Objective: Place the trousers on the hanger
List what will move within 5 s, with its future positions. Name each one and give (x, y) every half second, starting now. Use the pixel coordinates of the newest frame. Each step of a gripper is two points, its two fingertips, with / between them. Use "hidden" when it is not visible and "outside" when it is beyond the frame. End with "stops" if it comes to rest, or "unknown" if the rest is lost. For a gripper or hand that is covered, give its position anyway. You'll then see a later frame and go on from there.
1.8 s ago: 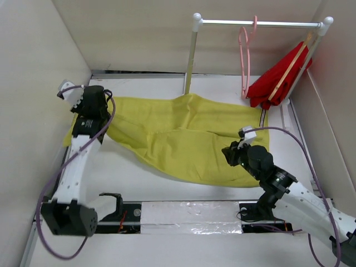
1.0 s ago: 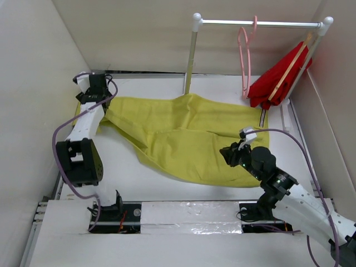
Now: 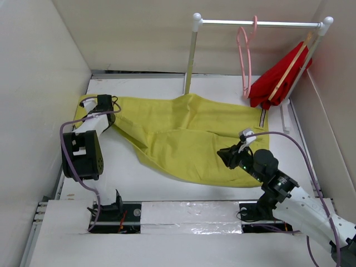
yellow trousers: (186, 136) (186, 136) (185, 136) (176, 139) (177, 139) (177, 138) (177, 138) (177, 138) (177, 138) (179, 135) (182, 139)
robot's left gripper: (94, 133)/(102, 127) (95, 131)/(96, 130) (79, 110)/(81, 109) (84, 120)/(86, 118) (86, 119)/(87, 118) (88, 108)/(94, 103) (77, 125)/(80, 122) (76, 139)/(81, 133) (82, 130)/(83, 129) (102, 105)/(103, 104) (113, 121)/(115, 121)
robot's right gripper: (217, 151)/(219, 150) (217, 151)/(219, 150) (216, 153)/(218, 151) (215, 153)/(217, 152) (215, 153)/(217, 152) (213, 155)/(215, 154) (211, 156)/(211, 156) (211, 156)/(211, 155) (212, 155)/(221, 152) (247, 144)/(255, 147) (262, 145)/(270, 152)

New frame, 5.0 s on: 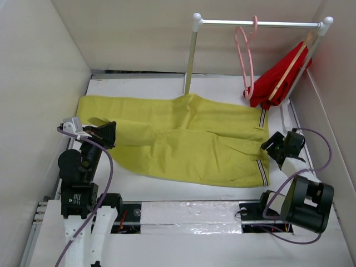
yellow trousers: (182, 139) (185, 139) (188, 140) (189, 140) (189, 140) (189, 140) (189, 141) (195, 148) (205, 146) (201, 135) (200, 129)
robot's left gripper: (113, 121)/(115, 121) (115, 124)/(117, 124) (114, 127)/(116, 126) (115, 129)/(117, 129) (112, 131)/(114, 131) (111, 131)/(113, 131) (106, 131)/(108, 131) (86, 124)/(88, 123) (100, 119)/(102, 117) (83, 135)/(84, 133) (82, 114)/(84, 113)
robot's right gripper: (262, 145)/(270, 152) (269, 146)/(269, 146) (275, 128)/(284, 137) (292, 146)/(302, 160) (283, 160)/(291, 174) (282, 165)/(286, 175) (289, 167)/(289, 167) (313, 151)/(313, 151) (312, 143)/(312, 143) (305, 126)/(305, 126) (296, 117)/(296, 117)

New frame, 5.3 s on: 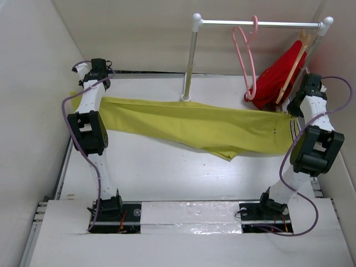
yellow trousers: (199, 126) (200, 126) (200, 126) (200, 126) (200, 126) (200, 133) (187, 144) (182, 146) (179, 146) (171, 146) (155, 150)
robot's left gripper: (90, 98)/(91, 97) (89, 95)/(98, 90) (101, 117)/(112, 110) (105, 129)/(117, 121) (109, 126)/(117, 120) (110, 123)/(111, 123) (94, 143)/(97, 141) (126, 123)/(137, 119) (166, 134)/(167, 134) (160, 149)/(161, 149) (155, 155)/(157, 155)
robot's right gripper: (294, 115)/(294, 115) (291, 111)/(297, 115) (282, 105)/(294, 118) (267, 130)/(273, 137) (271, 144)/(277, 152) (275, 149)/(275, 149) (272, 155)/(279, 163) (277, 154)/(286, 169) (282, 151)/(285, 159) (259, 131)/(259, 131) (204, 133)/(204, 133)

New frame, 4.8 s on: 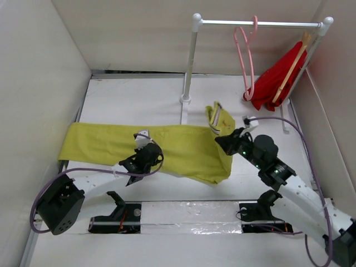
yellow trousers: (160, 148) (160, 146) (184, 139) (186, 145) (161, 152) (159, 155) stops
robot's left gripper: (153, 154)/(155, 154) (162, 161)/(164, 160) (211, 158)/(213, 158) (153, 123)/(161, 120) (103, 118)/(109, 114) (122, 128)/(129, 125) (158, 146)/(165, 144) (136, 149)/(142, 144) (155, 145)/(160, 143) (163, 139)/(166, 139) (168, 134)/(170, 134)
robot's right gripper: (215, 138)/(215, 138) (221, 100)/(221, 100) (242, 82)/(242, 82) (199, 78)/(199, 78) (111, 116)/(121, 109) (146, 138)/(147, 138) (200, 159)/(200, 159) (211, 159)/(211, 159) (213, 142)/(213, 142) (205, 124)/(206, 124) (235, 86)/(244, 86)

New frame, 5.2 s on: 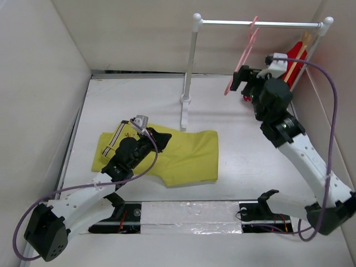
pink plastic hanger: (244, 57) (236, 54) (242, 59) (240, 85) (231, 119) (230, 125) (229, 126) (227, 135) (221, 151) (218, 154) (211, 154)
robot's left gripper: (169, 133)/(170, 134) (169, 137)/(171, 137) (169, 137)/(175, 139) (170, 138)/(177, 139) (209, 118)/(222, 122) (223, 108)/(235, 110) (228, 105)/(237, 107) (219, 116)/(221, 116) (210, 141)/(212, 140) (205, 140)/(207, 139) (194, 141)/(196, 141)
robot's right gripper: (234, 73)/(256, 75) (237, 74)/(238, 75) (246, 70)/(247, 70) (248, 98)/(248, 98) (236, 137)/(236, 137) (234, 142)/(234, 142) (232, 144)/(232, 144) (225, 147)/(238, 146) (227, 151)/(227, 151) (213, 158)/(219, 156) (220, 151)/(220, 151)

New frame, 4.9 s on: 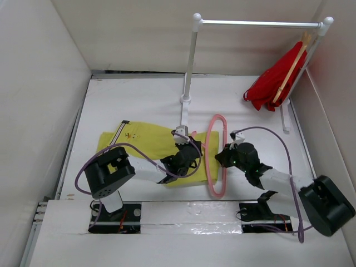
yellow trousers: (159, 154) (173, 152) (187, 151) (190, 153) (190, 153) (188, 152) (184, 150) (188, 141) (215, 117) (231, 98) (222, 93)
pink plastic hanger: (214, 154) (202, 154) (192, 154) (190, 152) (191, 152) (191, 147) (188, 137) (200, 118) (221, 90) (232, 70) (235, 61)
robot's left gripper: (198, 141)/(200, 141) (180, 143)/(182, 143) (170, 142)/(173, 142) (184, 135)/(186, 136) (187, 135)/(190, 135) (188, 136)/(190, 136) (192, 122)/(199, 123) (179, 102)/(192, 103) (170, 122)/(181, 123) (160, 125)/(172, 125) (164, 127)/(175, 127)
robot's right gripper: (216, 155)/(216, 155) (246, 141)/(246, 141) (249, 143)/(249, 143) (238, 139)/(249, 138) (195, 159)/(202, 154) (185, 161)/(187, 160) (183, 152)/(184, 151) (197, 135)/(198, 135) (224, 86)/(225, 87) (225, 75)/(225, 76) (235, 60)/(236, 62)

